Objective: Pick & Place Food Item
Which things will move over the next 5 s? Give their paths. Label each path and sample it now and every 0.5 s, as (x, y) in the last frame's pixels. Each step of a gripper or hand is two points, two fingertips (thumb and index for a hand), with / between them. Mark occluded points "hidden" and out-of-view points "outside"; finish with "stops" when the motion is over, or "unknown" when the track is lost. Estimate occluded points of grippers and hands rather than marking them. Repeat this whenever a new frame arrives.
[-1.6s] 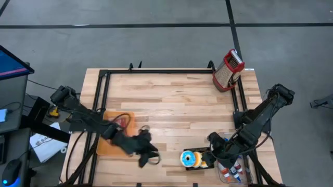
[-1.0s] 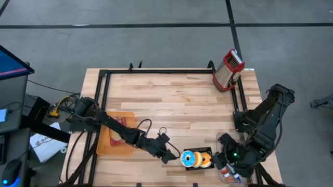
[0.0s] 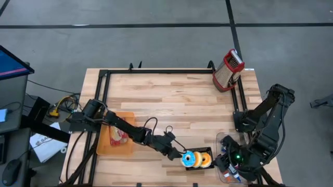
blue frosted donut: (188, 158) (190, 160) (193, 161) (191, 159) (191, 158) hidden (193, 159) (195, 160) (199, 162) hidden (198, 162)
yellow donut: (196, 159) (197, 160) (199, 160) (200, 161) (200, 161) (200, 161) (200, 161) (201, 162) (202, 163) hidden hidden
robot's left gripper: (179, 155)/(182, 157) (179, 154)/(181, 156) (185, 160)/(188, 163) (192, 153)/(195, 155) (180, 150)/(182, 154) (143, 136)/(145, 142) (135, 142)/(137, 147) (137, 141)/(138, 146) (138, 139)/(140, 143) (139, 138)/(141, 143) (140, 140)/(141, 144)
robot's right gripper: (212, 163)/(218, 160) (210, 163)/(215, 160) (210, 161)/(215, 158) (209, 160)/(213, 157) (200, 161)/(204, 157) (168, 160)/(171, 155) (168, 163)/(171, 159) (176, 165)/(177, 162) (190, 165)/(192, 162) (200, 168)/(201, 164) (200, 166)/(202, 161)

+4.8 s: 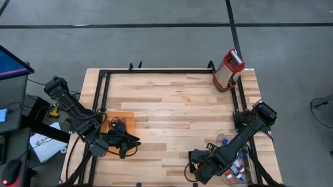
robot's right gripper: (200, 165)/(202, 162) (202, 170)/(204, 162) (200, 164)/(204, 156) (196, 168)/(198, 162) (198, 163)/(201, 157) (198, 170)/(201, 163) (192, 165)/(194, 159) (198, 166)/(201, 159) (198, 164)/(201, 155) (200, 165)/(203, 156) (191, 164)/(195, 155)

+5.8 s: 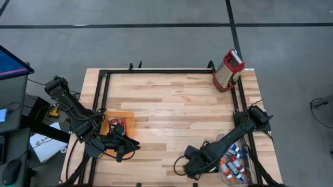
robot's left gripper: (140, 144)/(140, 147) (140, 144)/(140, 148) (139, 146)/(139, 150) (139, 146)/(139, 150) (139, 146)/(139, 150) (139, 146)/(139, 150) (133, 134)/(134, 139) (143, 125)/(142, 130) (133, 117)/(132, 121) (130, 114)/(130, 119) (131, 110)/(132, 114)
robot's right gripper: (196, 167)/(201, 159) (196, 170)/(200, 161) (200, 168)/(203, 160) (191, 170)/(193, 165) (196, 169)/(198, 161) (192, 166)/(195, 158) (177, 156)/(181, 149) (182, 157)/(187, 150) (182, 160)/(187, 154) (180, 156)/(185, 150) (161, 139)/(163, 132)

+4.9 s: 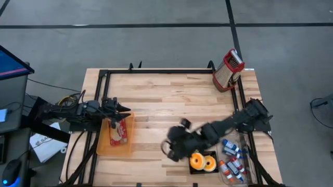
robot's right gripper: (169, 141)/(172, 134) (147, 129)/(146, 123) (177, 113)/(177, 107) (197, 108)/(197, 102) (203, 112)/(203, 107) (208, 111)/(208, 107) (210, 109)/(210, 104) stops

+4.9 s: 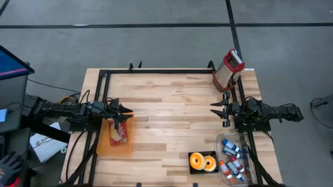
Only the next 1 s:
gloved hand: (1, 161)/(14, 152) (2, 165)/(13, 157) (2, 168)/(12, 160)

